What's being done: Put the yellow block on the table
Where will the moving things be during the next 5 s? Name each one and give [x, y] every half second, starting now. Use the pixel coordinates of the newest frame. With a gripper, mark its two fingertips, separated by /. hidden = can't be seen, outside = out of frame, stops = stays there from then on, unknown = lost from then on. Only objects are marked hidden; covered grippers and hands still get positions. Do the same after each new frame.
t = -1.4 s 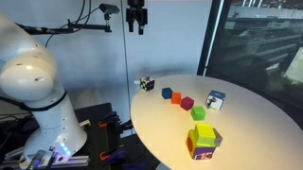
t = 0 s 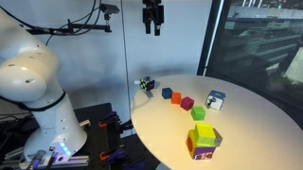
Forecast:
gripper: [156, 36]/[148, 34] [171, 45]/[164, 42] [181, 64]/[175, 57] [190, 84]/[186, 74] [198, 98]/[194, 86] [198, 98]/[194, 86] [199, 107]/[196, 94] [205, 121]/[202, 105] [205, 133]/[203, 117] [206, 141]/[203, 123] [204, 143]/[203, 129]

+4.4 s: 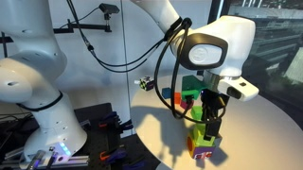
yellow block: [205, 135] [205, 135] [205, 135] [200, 123] [189, 117] [182, 115] [183, 122] [183, 124] stops
gripper: [206, 140]/[203, 122] [205, 143]/[203, 127] [204, 139]/[203, 129] [200, 127]/[199, 119] [189, 120]/[188, 113] [182, 117]/[180, 111] [184, 120]/[181, 114] [185, 120]/[180, 110] [179, 114]/[175, 104] [168, 106]/[163, 97] [159, 98]/[154, 89]

